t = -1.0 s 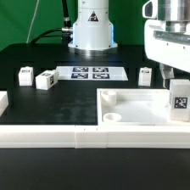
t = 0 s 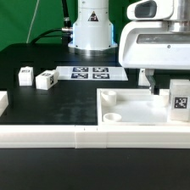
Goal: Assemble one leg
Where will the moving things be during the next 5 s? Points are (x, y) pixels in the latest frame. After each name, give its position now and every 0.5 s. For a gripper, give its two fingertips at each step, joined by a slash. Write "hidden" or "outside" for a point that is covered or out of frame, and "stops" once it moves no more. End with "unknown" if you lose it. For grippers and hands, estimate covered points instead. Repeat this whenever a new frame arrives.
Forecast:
gripper: (159, 94)/outside (168, 95)/(188, 95) (169, 95)/(187, 96) (169, 94)/(184, 98) (173, 94)/(182, 99) (175, 93)/(181, 99) (168, 91)/outside (163, 93)/outside (159, 94)/outside (166, 95)/(188, 95) (166, 96)/(184, 96)

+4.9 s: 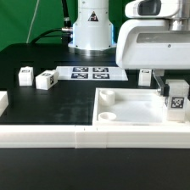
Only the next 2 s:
gripper: (167, 96)/(185, 96) (168, 95)/(185, 97) (171, 93)/(181, 98) (177, 93)/(180, 98) (178, 92)/(179, 99)

